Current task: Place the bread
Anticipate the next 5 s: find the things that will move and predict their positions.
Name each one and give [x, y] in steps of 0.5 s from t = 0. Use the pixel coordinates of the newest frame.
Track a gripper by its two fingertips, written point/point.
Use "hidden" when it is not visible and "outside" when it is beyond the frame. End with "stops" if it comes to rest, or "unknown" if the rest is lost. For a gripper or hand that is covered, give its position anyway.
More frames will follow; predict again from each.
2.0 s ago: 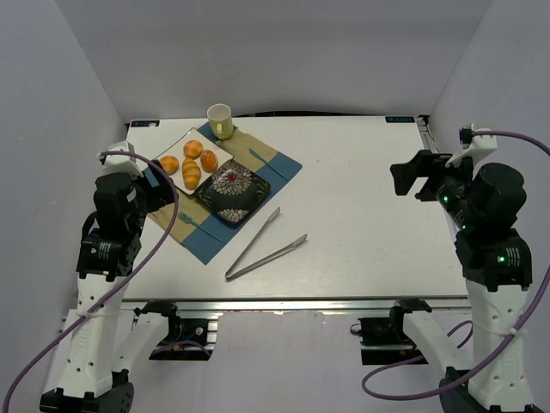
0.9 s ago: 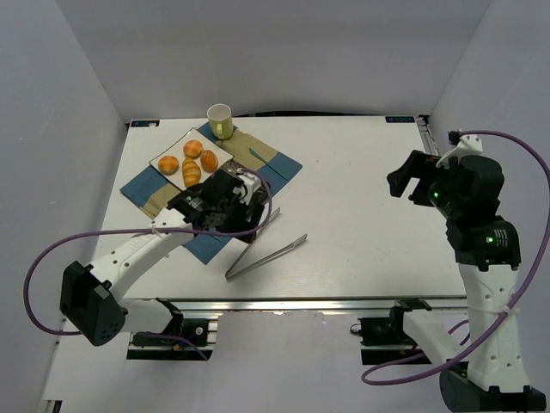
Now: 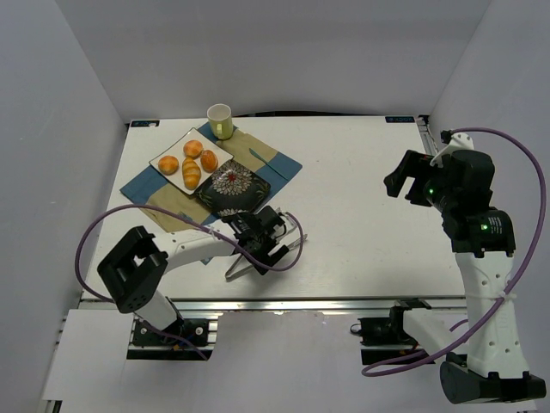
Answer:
metal tongs: [263, 248] [264, 249] [265, 249] [265, 248] [262, 246] [258, 243] [268, 202] [236, 167] [210, 157] [207, 159] [209, 166]
robot's left gripper: [247, 246]/[264, 267] [247, 250]/[264, 269] [247, 250]/[265, 267] [248, 249]/[266, 264] [246, 249]/[264, 265] [242, 253]/[257, 265] [259, 197]/[277, 207] [232, 163]/[251, 163] [197, 163]/[213, 157] [199, 170]/[214, 164] [205, 179]/[217, 174]
robot's right gripper: [387, 179]/[417, 185] [387, 179]/[417, 185] [387, 179]/[417, 185] [387, 179]/[417, 185] [386, 180]/[416, 186] [386, 180]/[416, 186] [384, 179]/[414, 186] [386, 174]/[415, 184] [381, 176]/[408, 186] [378, 177]/[405, 186] [377, 176]/[403, 185]

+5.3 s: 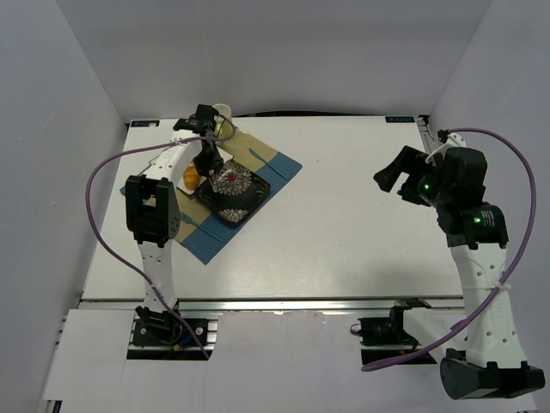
metal tongs: [211, 169] [216, 174] [223, 190] [223, 197] [230, 186] [254, 195] [284, 233] [274, 246] stops
robot's left gripper: [207, 176]/[216, 173] [209, 169]/[218, 166] [222, 201]/[231, 199] [217, 206]/[234, 203] [215, 195]/[234, 191] [257, 197]/[274, 200] [271, 238]/[283, 248] [259, 252]/[274, 264] [253, 244]/[274, 259] [216, 184]/[248, 193] [187, 179]/[223, 180]
robot's right gripper: [376, 175]/[403, 185] [376, 174]/[403, 184] [378, 175]/[404, 185] [379, 176]/[405, 185] [378, 176]/[405, 185] [388, 167]/[415, 181] [396, 164]/[423, 179] [397, 165]/[424, 180] [396, 166]/[424, 181] [384, 170]/[411, 184] [376, 167]/[401, 180]

